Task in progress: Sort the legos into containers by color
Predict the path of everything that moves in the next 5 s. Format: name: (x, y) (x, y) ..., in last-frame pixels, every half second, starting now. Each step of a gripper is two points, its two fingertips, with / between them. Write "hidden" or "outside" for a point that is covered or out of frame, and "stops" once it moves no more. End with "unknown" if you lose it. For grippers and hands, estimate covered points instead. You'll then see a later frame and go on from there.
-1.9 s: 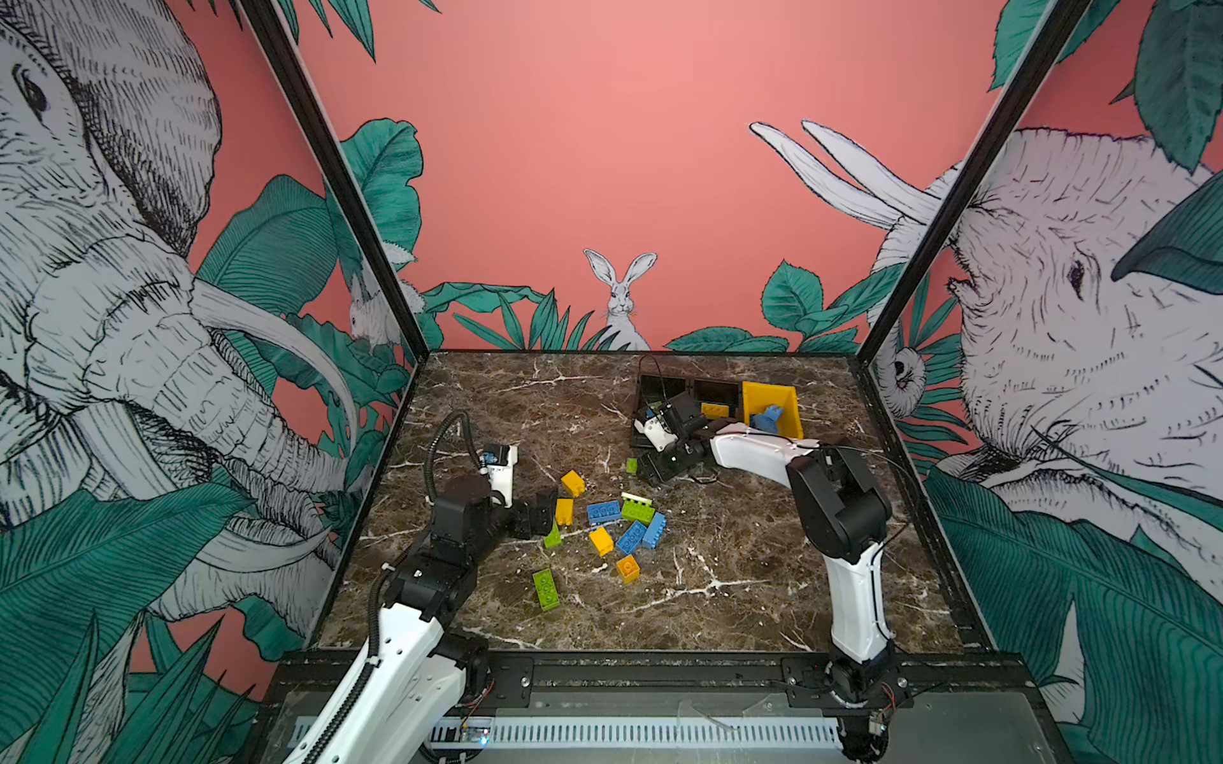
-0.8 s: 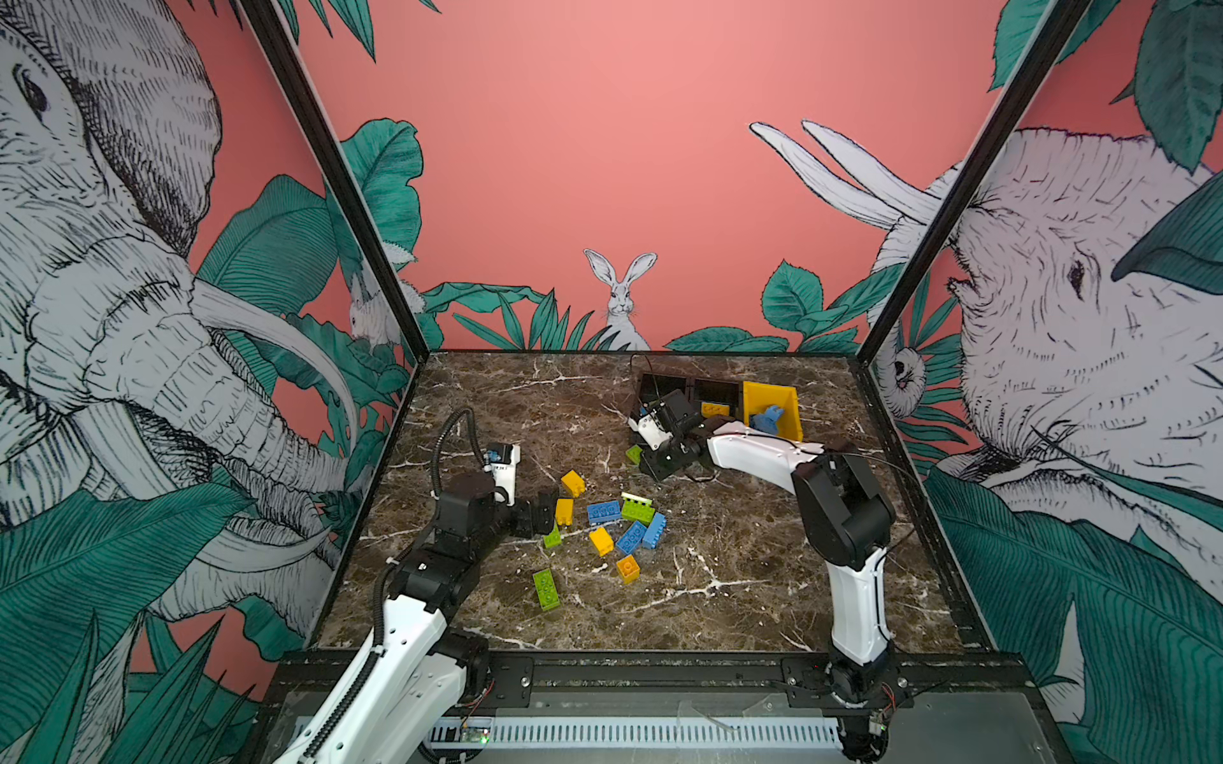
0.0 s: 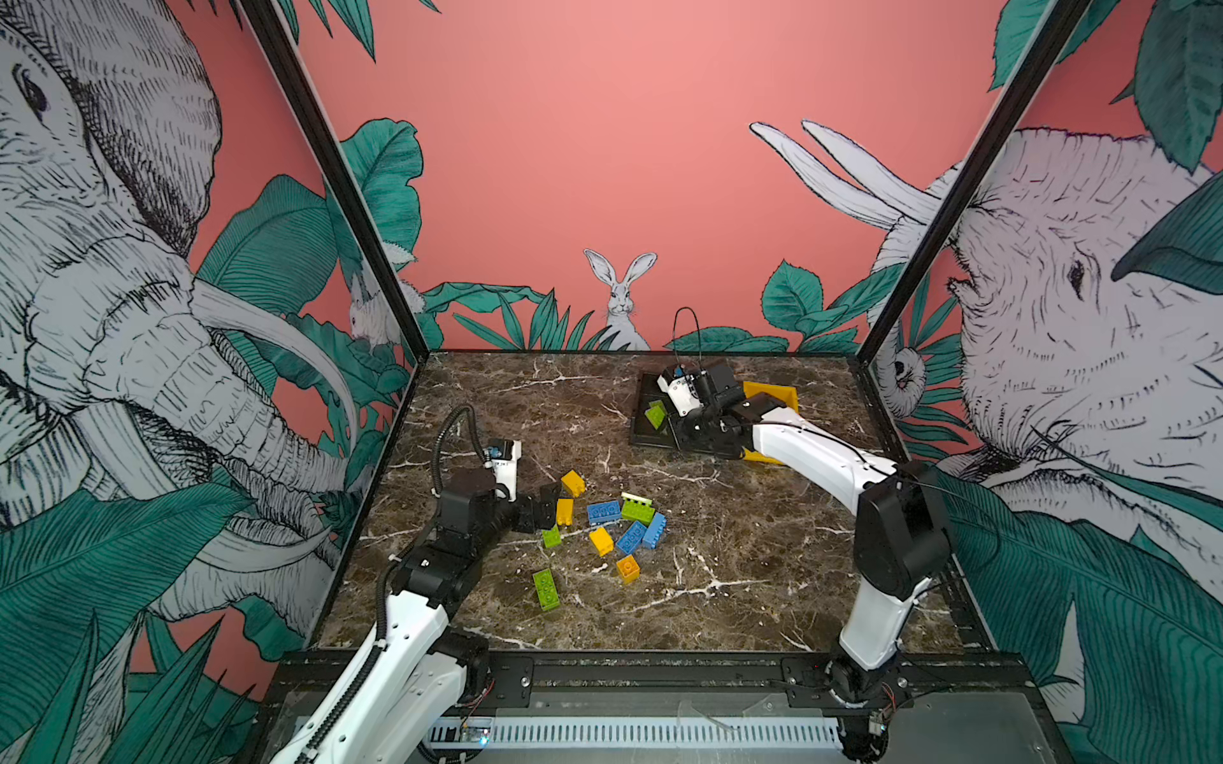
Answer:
green lego brick: (636, 500) (636, 500) (636, 500) (636, 500) (636, 500) (637, 500) (638, 497) hidden hidden hidden (648, 418)
robot's right gripper: (658, 431)/(667, 427) (663, 397)/(673, 394) (658, 412)/(678, 405) (626, 486)/(641, 471) (626, 505)/(639, 492) (627, 496)/(637, 486) (630, 494)/(637, 487) (645, 454)/(654, 449) (653, 397)/(662, 394) (642, 389)/(662, 383) (654, 425)/(676, 413)

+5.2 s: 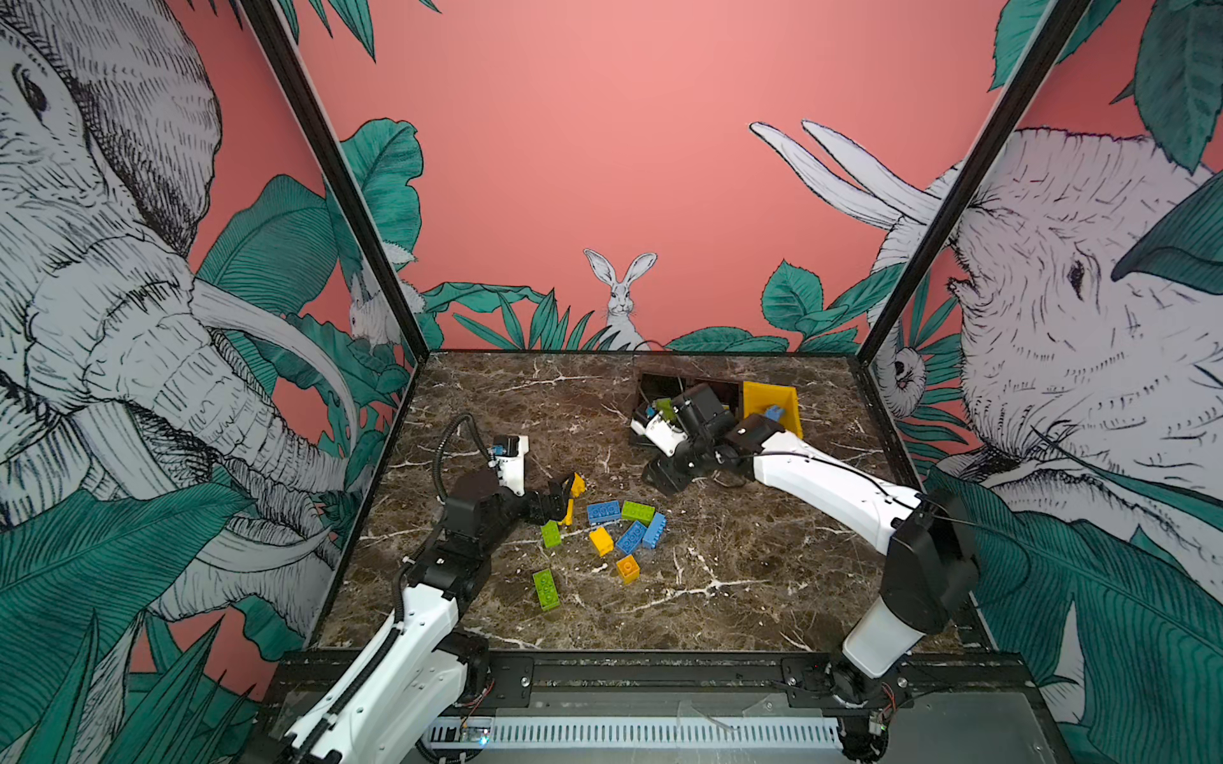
green lego brick: (636, 512) hidden hidden hidden (651, 501) (650, 497) hidden hidden hidden hidden (650, 413)
robot's right gripper: (643, 475)/(662, 454) (627, 505)/(643, 481) (621, 518)/(635, 493) (629, 511)/(641, 489) (632, 493)/(640, 481) (627, 478)/(644, 459) (645, 508)/(661, 491) (647, 491)/(655, 483) (650, 417)/(660, 411) (649, 401)/(660, 396) (652, 417)/(678, 403)

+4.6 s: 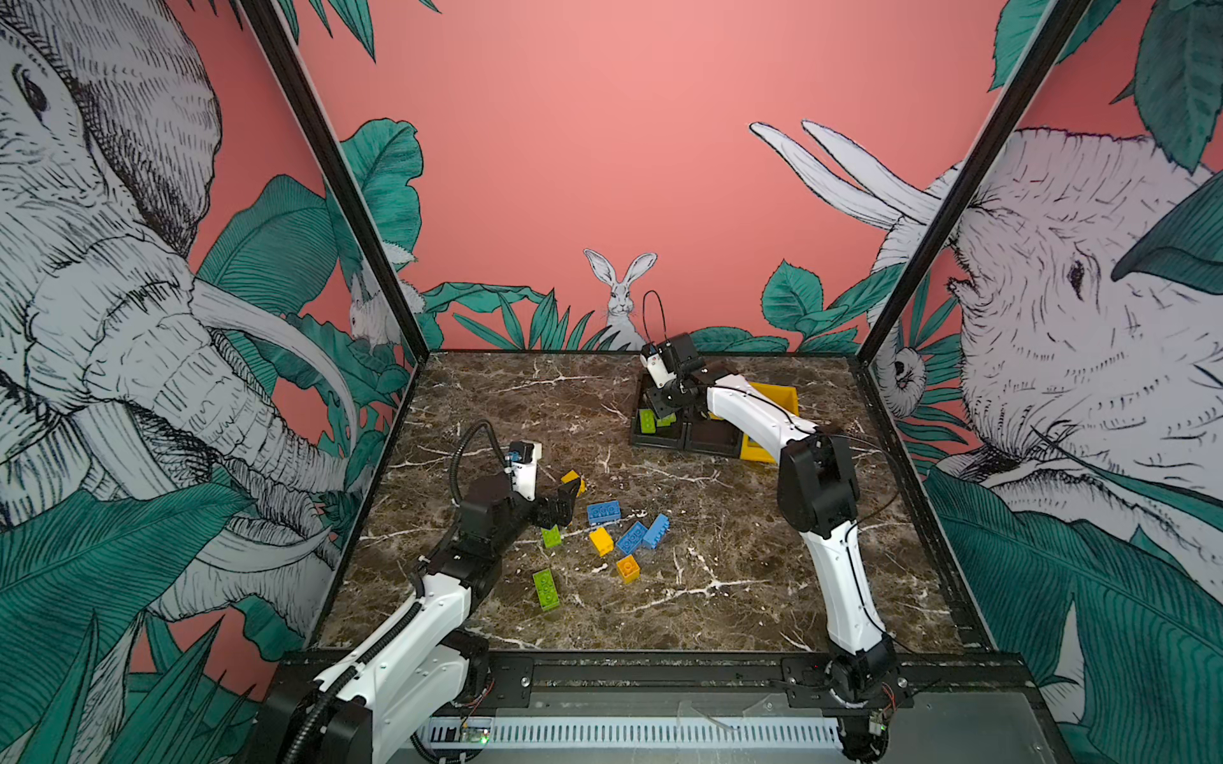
blue lego brick: (655, 531) (655, 531) (655, 531) (655, 531) (662, 533) hidden hidden hidden (772, 407) stops
robot's right gripper: (647, 401)/(662, 394) (657, 426)/(686, 413) (655, 522)/(685, 514) (642, 526)/(670, 518) (665, 533)/(695, 523) (655, 538)/(678, 527) (663, 540)/(673, 535) (704, 496)/(712, 494) (757, 423)/(765, 424) (759, 411)/(767, 412) (755, 399)/(778, 400)

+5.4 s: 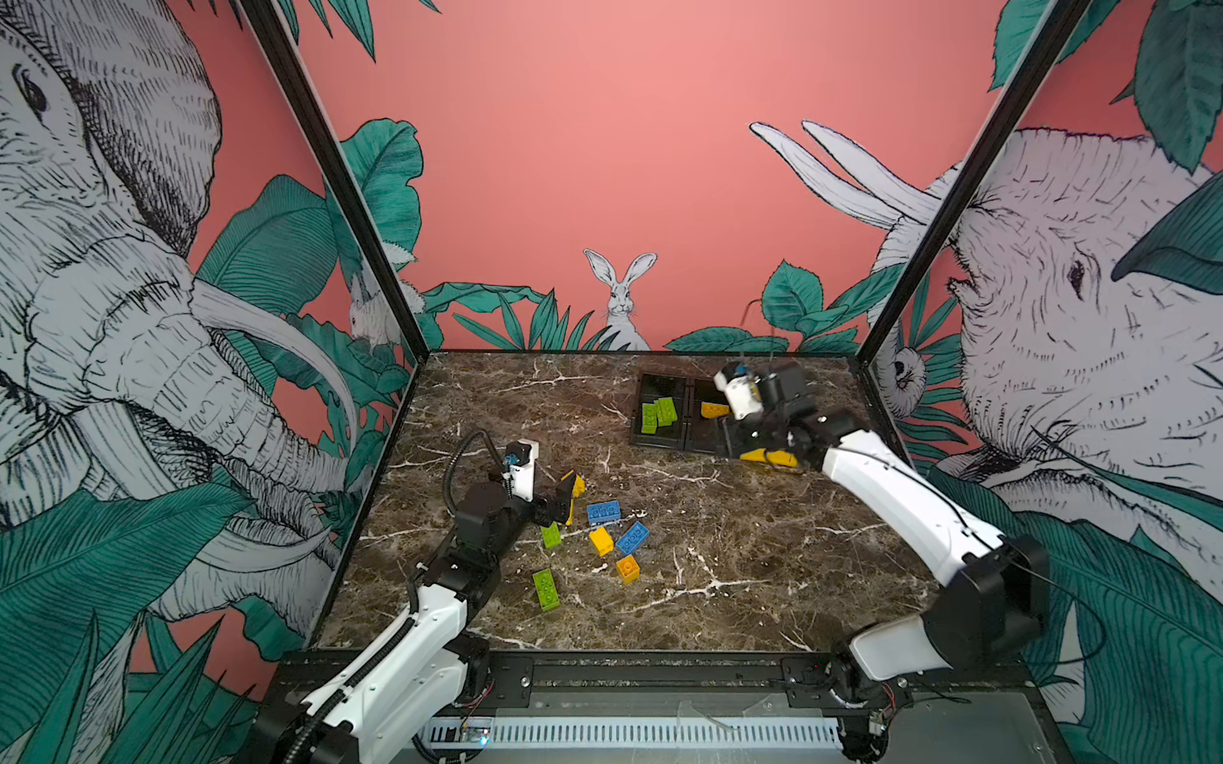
orange-yellow square lego brick: (629, 567) hidden hidden hidden (677, 467) (709, 411) (709, 418) stops
robot's left gripper: (530, 462)/(574, 474) (498, 469)/(543, 468) (493, 470)/(539, 467) (495, 472)/(540, 469) (504, 470)/(548, 470) stops
robot's right gripper: (703, 431)/(728, 424) (624, 571)/(648, 553) (613, 573)/(634, 558) (622, 565)/(632, 557) (689, 452)/(701, 449) (707, 404)/(717, 402) (701, 405)/(724, 400) (635, 506)/(659, 487) (631, 560)/(653, 530) (619, 555)/(642, 524) (620, 551)/(640, 526)

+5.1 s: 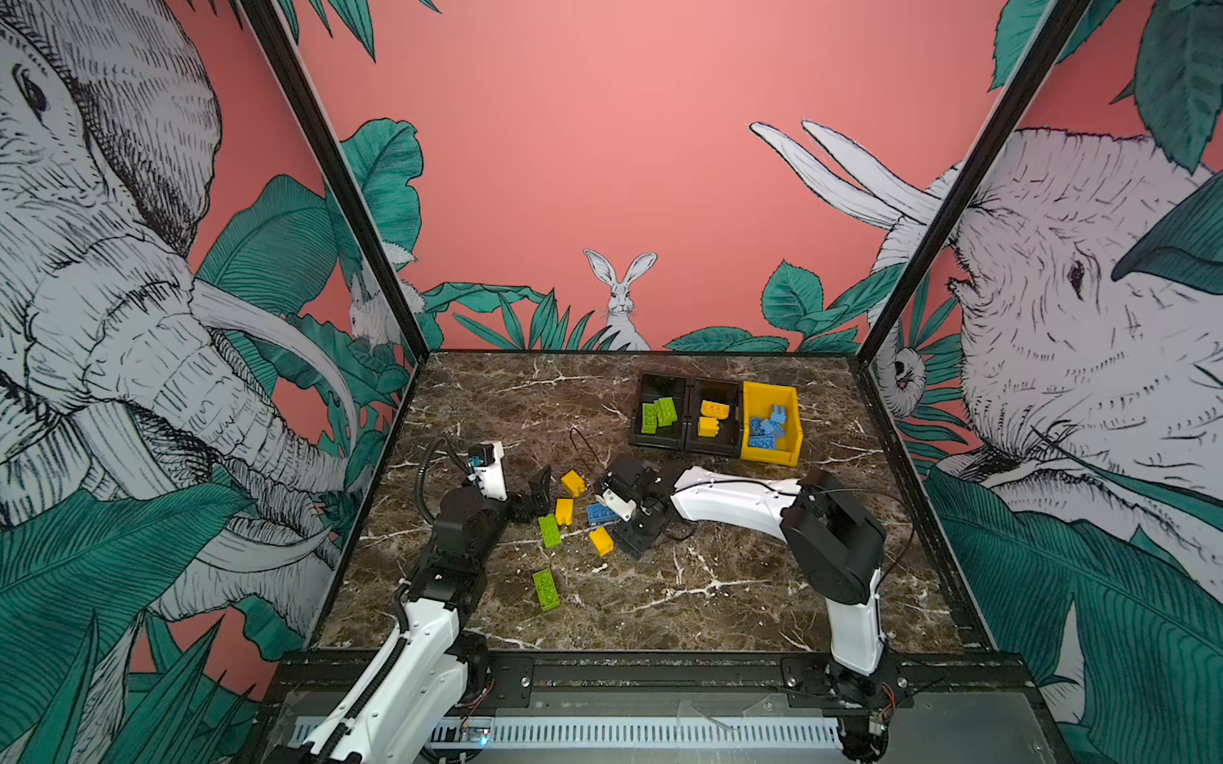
robot's right gripper: (621, 548)/(640, 525) (646, 524)/(666, 505) (730, 426)/(756, 420) (747, 397)/(772, 397) (749, 398)/(781, 398) (654, 481)/(678, 471) (586, 540)/(610, 524) (584, 546)/(606, 530) (594, 542)/(605, 535) (670, 442)/(681, 439) (709, 406)/(720, 405)

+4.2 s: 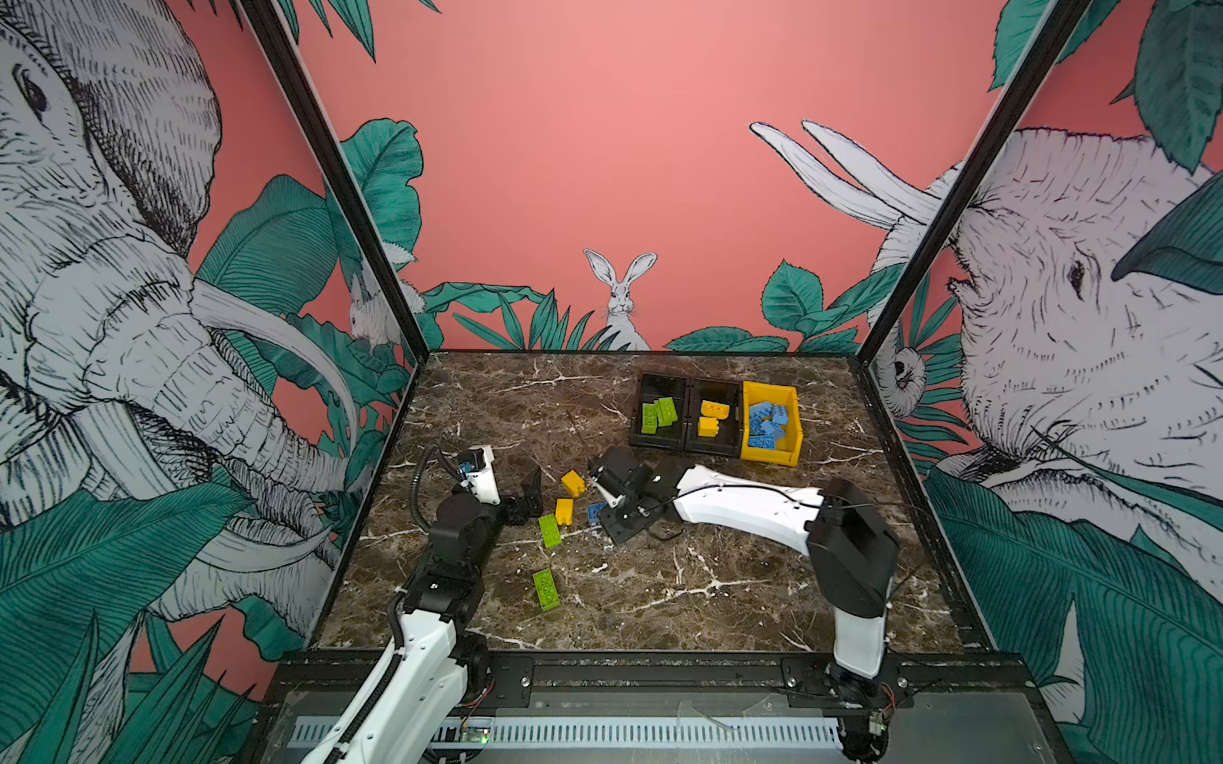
blue lego brick: (604, 512) (604, 512) (604, 512) (604, 512) (604, 512) hidden hidden hidden hidden hidden (766, 407)
robot's right gripper: (607, 526)/(618, 519) (702, 415)/(714, 414) (706, 403)/(721, 401) (705, 412)/(732, 407) (619, 500)/(650, 481) (586, 530)/(623, 506) (583, 528)/(621, 508) (589, 518)/(617, 506) (603, 510)/(629, 498) (702, 436)/(729, 434) (753, 405)/(778, 407)

